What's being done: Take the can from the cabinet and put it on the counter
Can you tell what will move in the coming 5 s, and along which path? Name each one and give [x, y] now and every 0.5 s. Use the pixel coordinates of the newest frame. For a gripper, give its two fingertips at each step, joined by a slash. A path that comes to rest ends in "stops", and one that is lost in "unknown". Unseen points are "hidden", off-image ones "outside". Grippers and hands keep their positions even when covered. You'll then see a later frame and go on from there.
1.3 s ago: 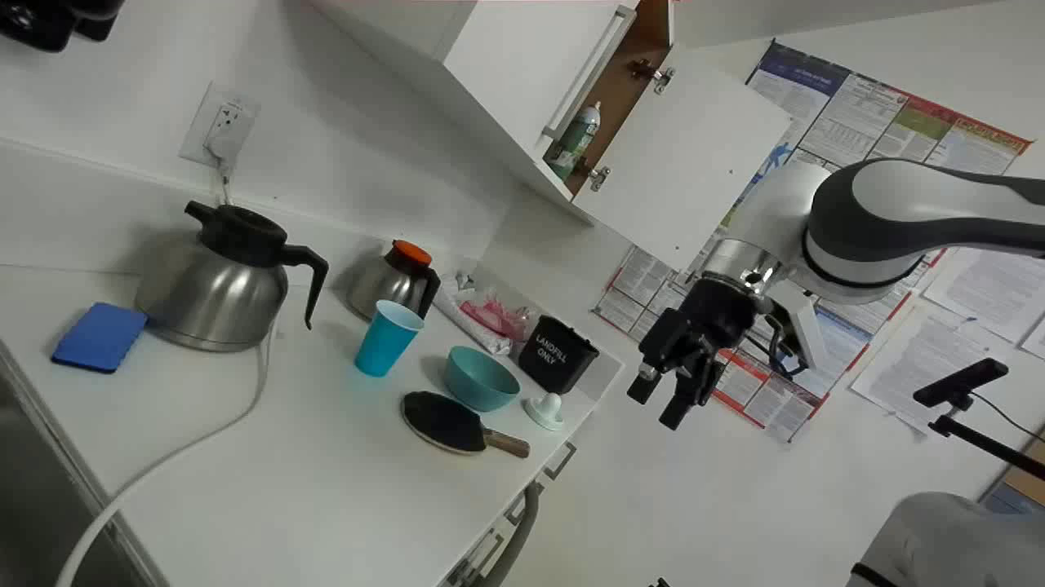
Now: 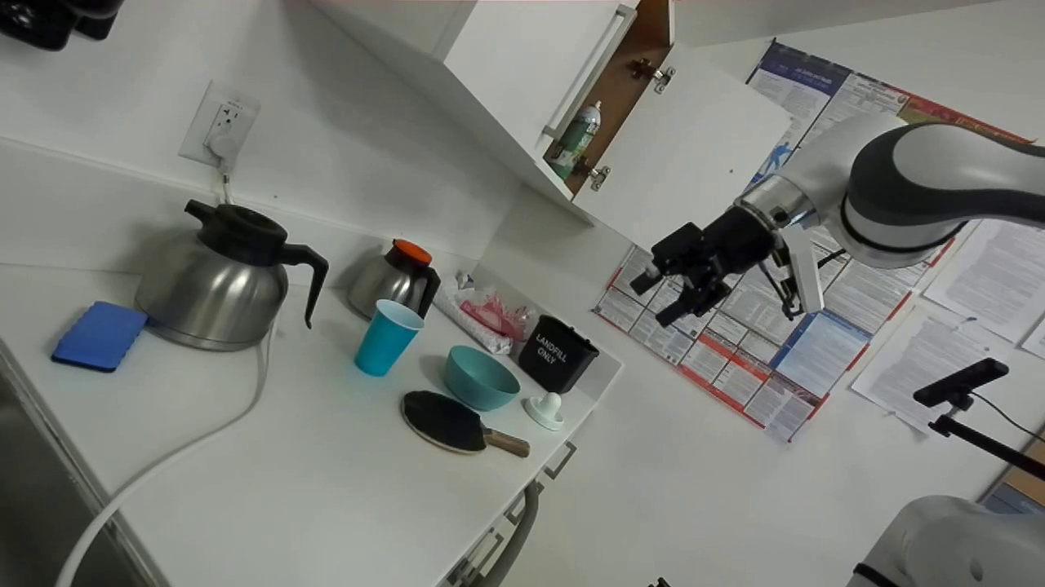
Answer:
gripper: [655, 320]/[632, 290] [668, 256]/[650, 225] [669, 243]/[650, 211] [676, 190]/[656, 159] [665, 161]/[643, 131] [661, 159]/[638, 129] [660, 155]/[636, 128] [643, 145]/[620, 121] [626, 138]/[602, 117] [614, 137]/[589, 119] [596, 136]/[570, 119]

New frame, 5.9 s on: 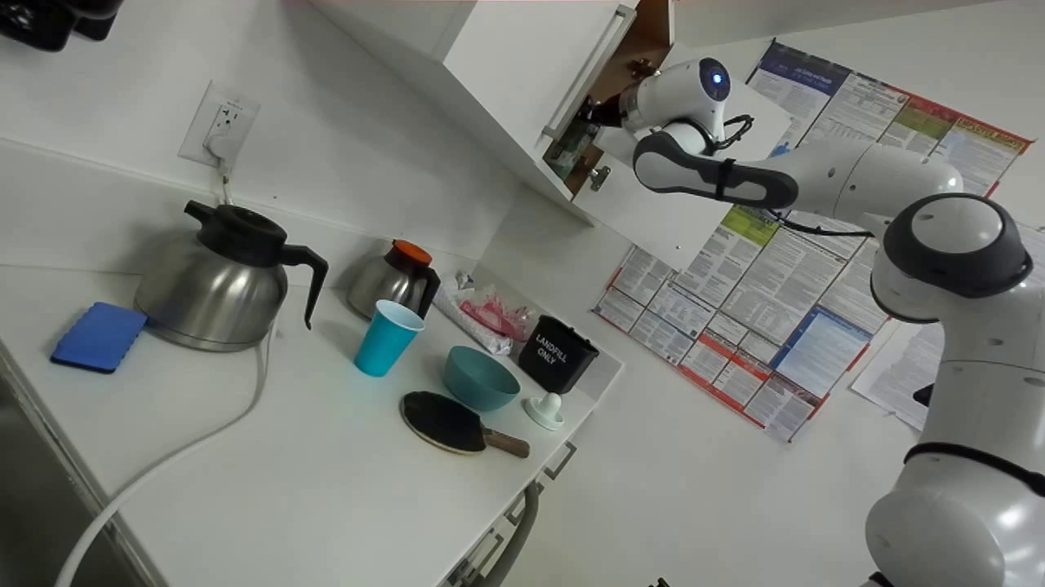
green and white spray can: [573, 143] [573, 143] [572, 143] [578, 140] [601, 134] [621, 147] [615, 181] [598, 203] [589, 215] [569, 233] [551, 230]
gripper: [593, 136]/[565, 119] [593, 137]/[564, 120] [587, 135]/[565, 123] [588, 129]/[566, 116] [614, 118]/[592, 102] [646, 137]/[622, 123] [640, 175]/[614, 160] [619, 196]/[594, 181] [610, 208]/[585, 193] [589, 226]/[564, 213] [567, 218]/[547, 209]

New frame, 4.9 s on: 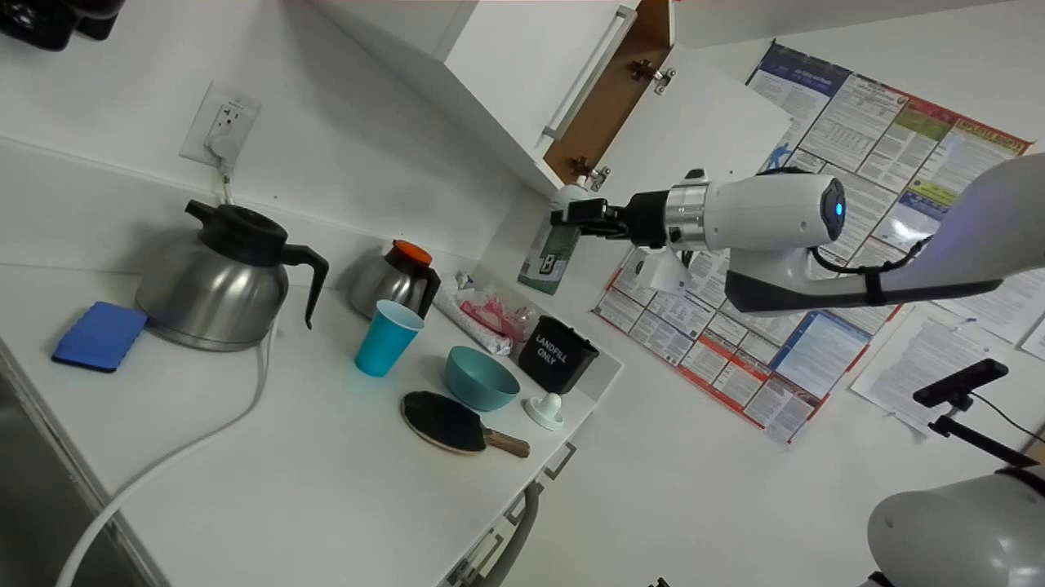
green and white spray can: [555, 240] [538, 204] [517, 227] [494, 254] [470, 269] [443, 276] [424, 284] [417, 286] [404, 260] [390, 233] [376, 232]
gripper: [573, 228]/[551, 218] [557, 187]/[541, 176] [542, 203]/[526, 193] [509, 241]/[492, 240] [491, 240]/[474, 238] [458, 239]/[438, 237] [439, 265]/[418, 265] [437, 274]/[415, 275] [434, 233]/[413, 234] [417, 192]/[394, 190] [391, 216]/[367, 216]

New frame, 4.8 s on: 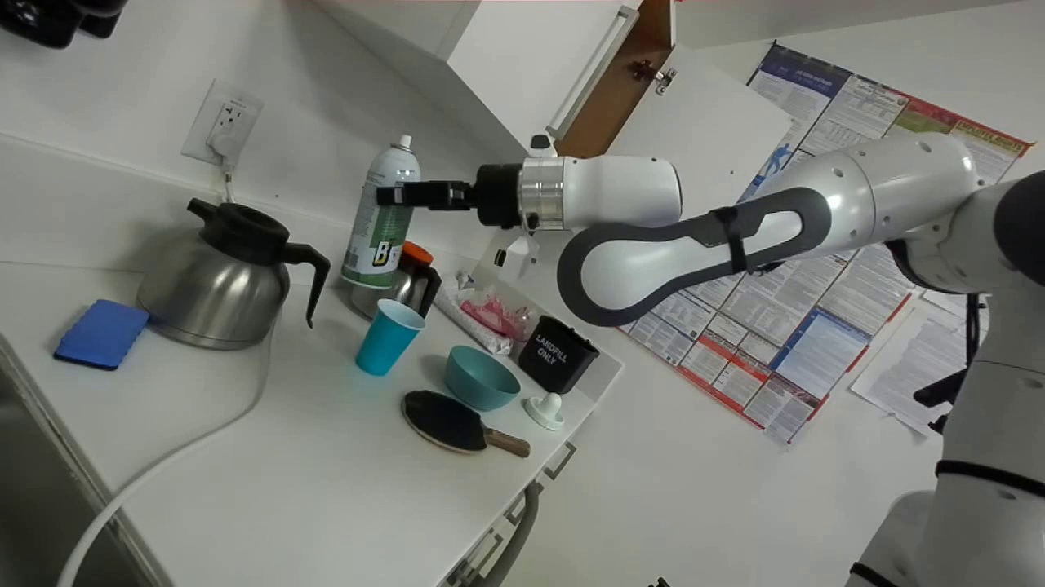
green and white spray can: [382, 217] [368, 255] [355, 292] [346, 316] [336, 330] [329, 323] [346, 321] [367, 340] [382, 369] [373, 370] [364, 367]
gripper: [403, 198]/[379, 196] [381, 232]/[357, 234] [373, 275]/[348, 278] [365, 300]/[338, 304] [356, 311]/[327, 316] [348, 303]/[315, 308] [363, 291]/[325, 295] [409, 319]/[369, 317] [420, 351]/[377, 348] [410, 351]/[367, 347] [416, 322]/[355, 317]

